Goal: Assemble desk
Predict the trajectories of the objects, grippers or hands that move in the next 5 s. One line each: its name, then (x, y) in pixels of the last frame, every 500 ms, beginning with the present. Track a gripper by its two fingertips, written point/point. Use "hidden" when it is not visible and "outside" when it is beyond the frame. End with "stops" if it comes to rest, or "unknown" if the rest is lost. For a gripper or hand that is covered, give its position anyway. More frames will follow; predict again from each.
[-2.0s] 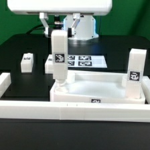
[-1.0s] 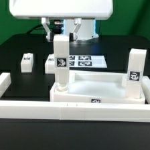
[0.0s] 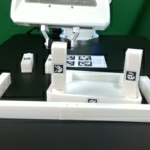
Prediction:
white desk leg: (59, 67) (58, 67) (57, 67) (56, 67) (56, 67) (56, 67) (56, 67) (56, 67) (55, 67) (57, 67) (62, 68)
white desk top: (94, 88) (94, 88) (93, 88) (93, 88) (93, 88) (93, 88) (93, 88) (92, 88) (92, 88) (96, 88) (101, 89)
white desk leg: (132, 74) (132, 73) (131, 73) (131, 73) (131, 73) (131, 73) (131, 73) (130, 73) (130, 73) (134, 72) (141, 74)
gripper: (53, 48)/(66, 49) (47, 47)/(70, 49) (42, 41)/(73, 43) (40, 35)/(72, 36) (46, 41)/(78, 39) (45, 46)/(77, 44) (40, 50)/(72, 50) (41, 53)/(63, 52) (46, 53)/(60, 52) (49, 53)/(61, 54) (55, 52)/(64, 55)

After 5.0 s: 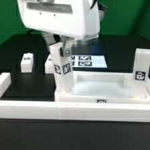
white desk leg: (62, 68) (65, 69) (67, 69) (65, 69) (65, 69) (65, 69) (65, 69) (67, 69) (66, 70) (67, 70) (68, 70)
gripper: (55, 52)/(64, 55) (61, 52)/(65, 56) (65, 51)/(70, 57) (60, 51)/(77, 58) (55, 53)/(82, 56) (53, 56)/(83, 55) (58, 56)/(77, 55) (60, 56)/(74, 55) (59, 56)/(72, 56) (60, 55)/(70, 57) (65, 55)/(70, 58)

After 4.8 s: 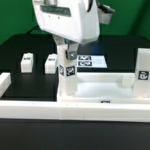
gripper: (63, 55)/(70, 58) (65, 55)/(70, 58) (60, 54)/(79, 59) (55, 55)/(83, 58) (52, 57)/(83, 56) (53, 58)/(83, 55) (61, 57)/(75, 56) (60, 57)/(74, 57) (62, 56)/(73, 58) (66, 56)/(73, 59) (59, 55)/(81, 60)

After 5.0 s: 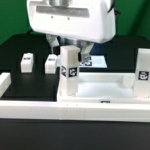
white desk leg: (70, 71) (70, 71) (70, 71) (70, 71) (67, 71) (67, 71) (67, 71) (68, 72) stops
gripper: (59, 55)/(81, 60) (55, 56)/(84, 58) (53, 58)/(85, 57) (53, 59)/(80, 55) (60, 58)/(73, 56) (58, 58)/(72, 57) (60, 57)/(72, 58) (63, 57)/(72, 59) (57, 56)/(79, 60) (53, 57)/(83, 59) (52, 59)/(83, 58)

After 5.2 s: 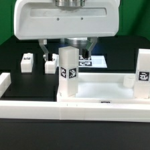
gripper: (52, 60)/(82, 58) (57, 60)/(74, 58) (59, 60)/(73, 59) (59, 59)/(72, 59) (62, 59)/(72, 62) (60, 58)/(76, 63) (55, 59)/(82, 62) (52, 60)/(83, 61) (52, 62)/(82, 59) (59, 61)/(75, 60) (60, 61)/(74, 60)

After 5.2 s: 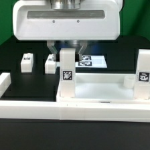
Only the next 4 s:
gripper: (60, 61)/(74, 61) (61, 60)/(72, 61) (63, 59)/(72, 62) (57, 58)/(80, 63) (54, 60)/(83, 62) (52, 61)/(83, 60) (53, 63)/(82, 60) (61, 62)/(74, 60) (60, 61)/(74, 61)

